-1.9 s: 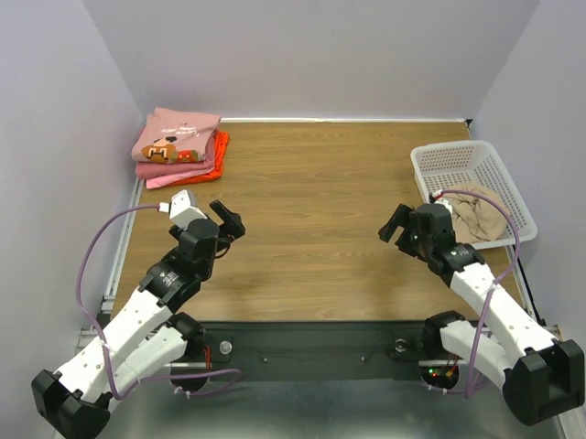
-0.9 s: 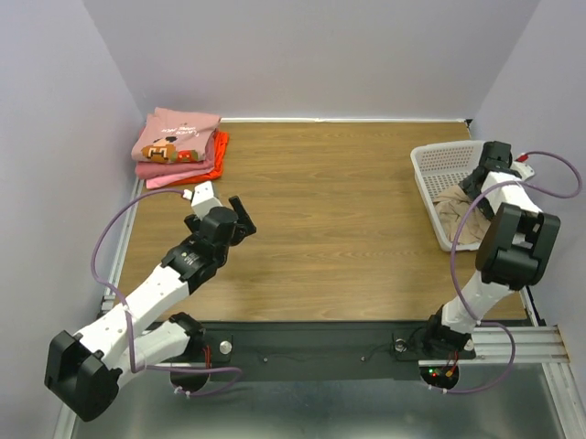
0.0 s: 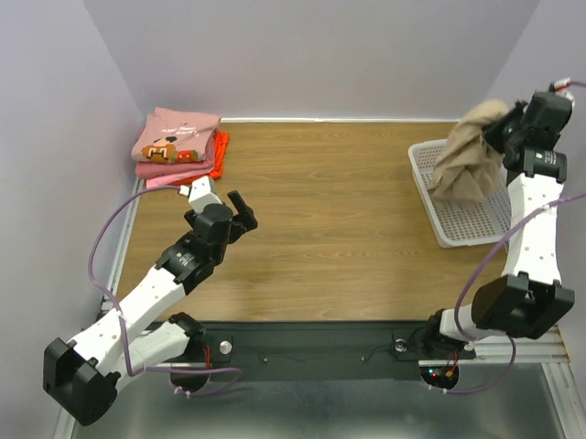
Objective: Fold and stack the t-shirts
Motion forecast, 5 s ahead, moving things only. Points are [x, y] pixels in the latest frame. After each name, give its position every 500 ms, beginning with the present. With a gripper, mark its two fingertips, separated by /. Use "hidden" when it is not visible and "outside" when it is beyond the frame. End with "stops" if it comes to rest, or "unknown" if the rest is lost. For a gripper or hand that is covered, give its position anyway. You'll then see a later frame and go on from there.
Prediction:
beige t-shirt: [468, 155] [330, 121] [326, 232] [327, 234] [327, 234] [324, 236] [320, 238] [319, 238] [317, 236] [315, 235] [298, 215]
robot's left gripper: [223, 222]/[252, 209] [218, 228]/[245, 213] [218, 244]/[244, 227] [245, 271]/[269, 258] [274, 272]/[275, 271] [266, 251]/[266, 251] [245, 238]/[245, 238] [247, 231]/[247, 231] [246, 230]/[246, 230] [241, 224]/[241, 224] [196, 161]/[196, 161]
robot's right gripper: [483, 127]/[485, 128] [369, 93]/[371, 94] [380, 195]/[408, 205] [385, 228]/[413, 239] [389, 231]/[417, 243] [391, 233]/[419, 246] [385, 234]/[406, 244] [369, 216]/[389, 225] [371, 212]/[375, 214] [377, 198]/[377, 198] [407, 132]/[407, 132]

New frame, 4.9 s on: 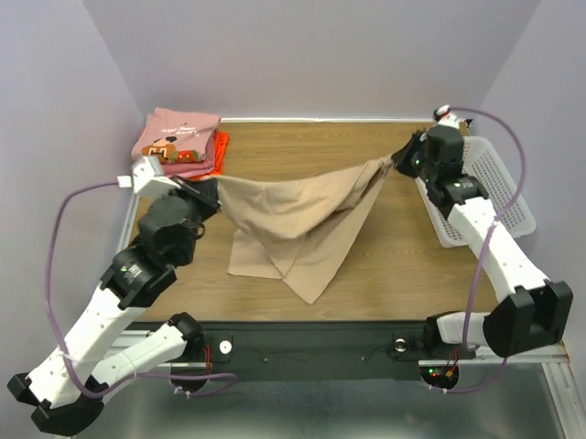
beige t-shirt: [300, 221] [291, 188] [298, 140] [291, 116] [296, 170] [303, 217] [303, 217] [303, 217] [306, 223] [308, 230] [310, 236]
robot's left gripper: [213, 179]/[213, 179] [130, 140]/[130, 140] [171, 55]/[171, 55] [172, 48]/[172, 48] [172, 220]/[183, 208] [187, 221]/[204, 201] [235, 233]/[256, 221] [240, 249]/[261, 238] [242, 216]/[263, 206] [252, 187]/[273, 180] [281, 181]/[302, 177]
robot's right gripper: [395, 155]/[395, 155] [440, 100]/[440, 100] [390, 39]/[390, 39] [403, 27]/[403, 27] [397, 199]/[405, 201] [376, 211]/[404, 217] [340, 248]/[367, 247] [339, 261]/[367, 261] [337, 224]/[364, 228] [291, 286]/[316, 278] [246, 325]/[266, 304]

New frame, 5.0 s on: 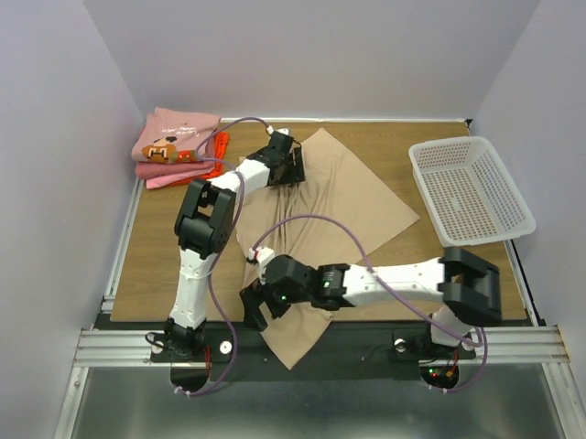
beige t-shirt: [310, 236] [309, 235] [306, 234] [308, 230] [311, 230] [311, 232] [311, 232] [315, 226] [319, 220] stops
robot's left gripper: [281, 180]/[302, 177] [250, 180]/[274, 172] [242, 223]/[264, 215] [232, 197]/[253, 187] [229, 193]/[250, 184] [230, 183]/[253, 176] [244, 161]/[266, 157] [249, 160]/[270, 158] [248, 145]/[269, 143] [251, 136]/[274, 133] [262, 132]/[292, 127]
robot's right gripper: [246, 325]/[266, 304] [320, 219]/[349, 221] [355, 205]/[382, 212] [366, 230]/[392, 241] [371, 252]/[395, 267] [360, 195]/[386, 207] [358, 175]/[385, 180] [368, 157]/[393, 164] [371, 148]/[396, 155] [367, 149]/[392, 154] [380, 146]/[408, 155]

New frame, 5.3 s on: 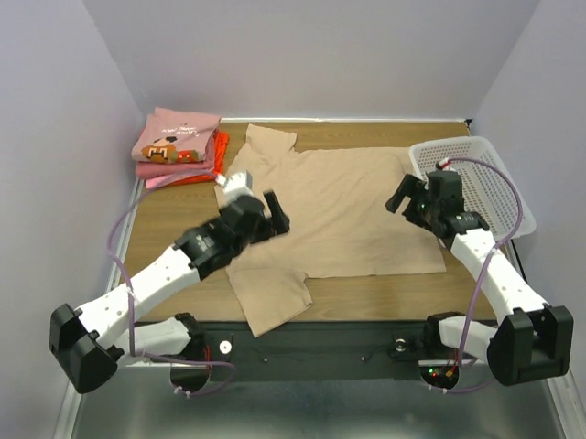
beige t-shirt: [320, 219] [320, 219] [320, 219] [320, 218] [320, 215] [320, 214] [320, 214] [320, 216] [321, 217] [321, 213] [323, 203]
robot's left gripper: [258, 228]/[288, 219] [247, 337]/[279, 330] [247, 339]/[275, 332] [262, 325]/[262, 325] [259, 295]/[259, 295] [265, 289]/[265, 289] [267, 288]/[267, 288] [264, 286]/[264, 286] [263, 283]/[263, 283] [261, 246]/[261, 246] [253, 211]/[253, 211]
robot's right gripper: [388, 202]/[414, 216] [391, 219]/[417, 234] [392, 220]/[418, 235] [392, 222]/[419, 237] [407, 233]/[432, 252] [423, 247]/[444, 273] [419, 262]/[437, 283] [426, 270]/[429, 274] [415, 268]/[415, 268] [415, 245]/[415, 245] [415, 223]/[415, 223]

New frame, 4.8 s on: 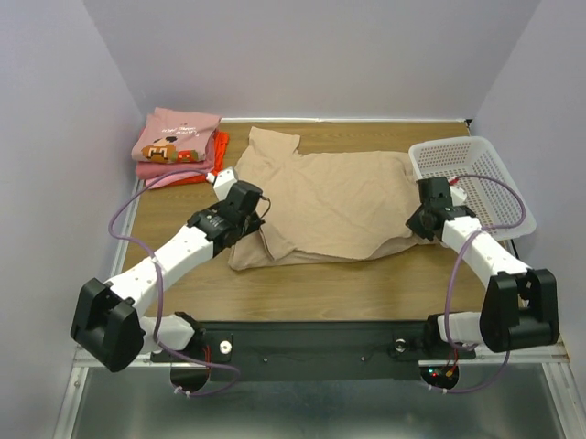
beige t-shirt: [322, 204] [323, 201] [323, 197] [323, 197] [322, 197] [315, 203] [304, 212] stops
robot's left gripper: [255, 220]/[255, 220] [249, 202]/[249, 202] [246, 194]/[252, 191] [236, 206]/[263, 194] [242, 243]/[267, 230] [224, 248]/[249, 232] [204, 264]/[228, 246] [214, 243]/[239, 224] [241, 246]/[267, 232] [244, 245]/[270, 232] [254, 218]/[280, 208]
robot's right gripper: [415, 228]/[415, 228] [414, 212]/[414, 212] [413, 202]/[415, 203] [396, 194]/[418, 204] [369, 214]/[397, 221] [359, 227]/[387, 234] [350, 237]/[378, 246] [360, 222]/[388, 234] [379, 225]/[405, 239] stops

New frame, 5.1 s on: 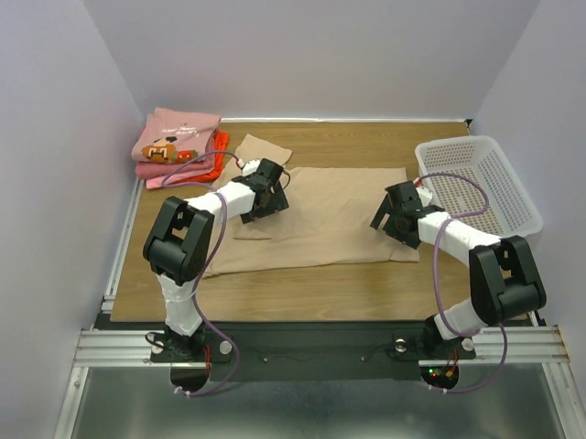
beige t-shirt: [304, 212] [304, 212] [304, 212] [304, 212] [304, 212] [304, 212] [304, 212] [304, 212] [304, 212] [306, 216] [309, 230]
robot's left gripper: [254, 218]/[280, 209] [234, 217]/[260, 207] [239, 226]/[254, 220] [246, 224]/[246, 224] [248, 213]/[248, 213] [259, 207]/[259, 207] [266, 204]/[266, 204] [257, 204]/[284, 205] [239, 206]/[269, 199] [221, 255]/[247, 241] [224, 272]/[250, 256]
robot's right gripper: [379, 226]/[405, 240] [378, 226]/[404, 240] [379, 231]/[405, 244] [379, 231]/[405, 244] [379, 231]/[405, 244] [378, 231]/[405, 243] [378, 231]/[405, 243] [378, 231]/[405, 243] [377, 232]/[404, 243] [378, 237]/[404, 251] [381, 253]/[404, 270]

